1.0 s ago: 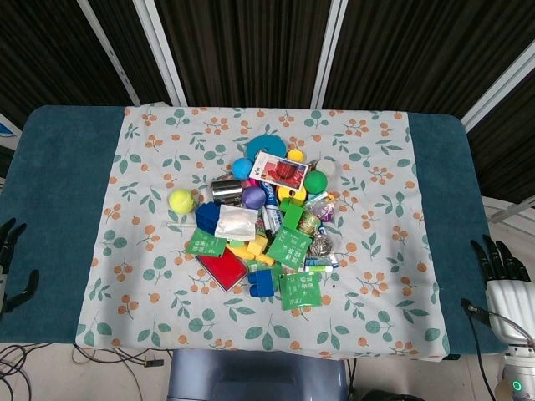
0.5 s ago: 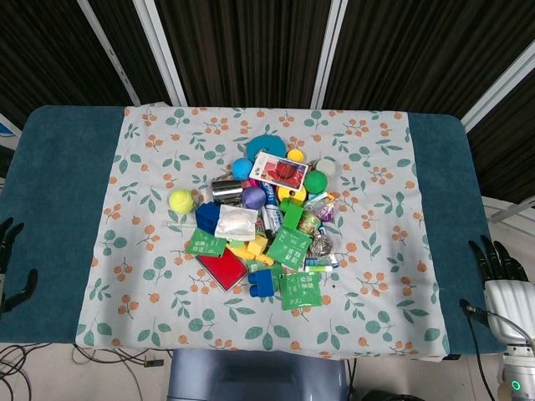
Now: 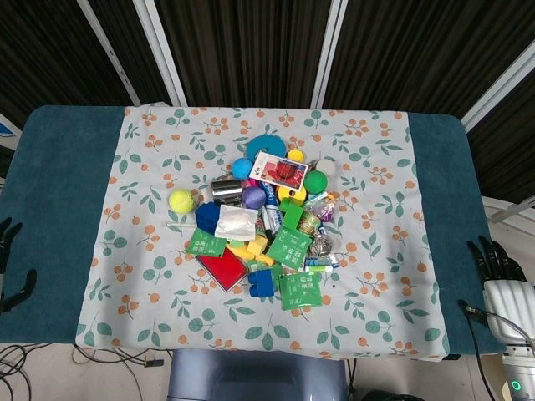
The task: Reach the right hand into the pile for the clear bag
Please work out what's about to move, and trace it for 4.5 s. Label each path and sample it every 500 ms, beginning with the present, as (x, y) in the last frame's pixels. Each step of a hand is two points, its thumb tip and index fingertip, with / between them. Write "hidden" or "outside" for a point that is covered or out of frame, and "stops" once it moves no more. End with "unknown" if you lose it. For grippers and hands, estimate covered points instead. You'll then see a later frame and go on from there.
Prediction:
clear bag with steel scourer: (322, 245) (322, 245) (322, 245) (322, 245) (322, 245) (321, 245) (320, 247) (317, 245) (334, 230) (356, 216)
right robot hand: (460, 302)/(468, 242) (453, 303)/(458, 243) (417, 291)/(416, 231) (364, 275)/(361, 222) (344, 267)/(341, 226) (333, 262)/(329, 229) (327, 261)/(323, 232) (322, 258)/(320, 232) (339, 243)/(340, 218) (359, 231)/(361, 204)

